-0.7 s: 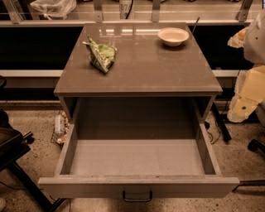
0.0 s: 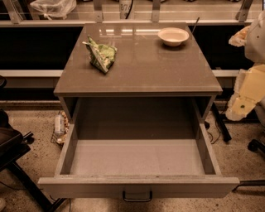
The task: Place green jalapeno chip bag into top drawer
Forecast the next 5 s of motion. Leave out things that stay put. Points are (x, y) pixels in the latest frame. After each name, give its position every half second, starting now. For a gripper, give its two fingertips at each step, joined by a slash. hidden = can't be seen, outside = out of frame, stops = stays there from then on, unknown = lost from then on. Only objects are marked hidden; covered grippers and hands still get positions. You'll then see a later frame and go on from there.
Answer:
green jalapeno chip bag: (101, 55) (101, 55) (101, 55) (101, 55) (101, 55) (101, 55) (101, 55) (97, 54) (93, 54) (85, 54) (81, 54)
robot gripper with tan fingers: (232, 117)/(231, 42) (201, 99)/(207, 33) (170, 80)/(183, 23) (145, 68)/(162, 18) (132, 66)/(146, 21) (120, 68)/(132, 26) (107, 70)/(118, 32) (97, 74)/(106, 38) (92, 74)/(99, 43) (90, 69)/(93, 49) (91, 61)/(91, 53)

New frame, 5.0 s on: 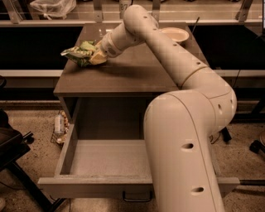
green jalapeno chip bag: (81, 54) (83, 53) (95, 47) (111, 39) (128, 31) (139, 67) (151, 104) (151, 108) (148, 115) (144, 125) (141, 131)
robot gripper with tan fingers: (91, 61)/(91, 53) (92, 60)/(93, 52) (104, 54)/(105, 46) (121, 47)/(122, 38) (139, 39)/(140, 30) (151, 75)/(152, 64) (164, 111)/(164, 99) (164, 114)/(165, 103) (159, 121)/(160, 110) (153, 133)/(155, 121) (150, 139)/(152, 127)

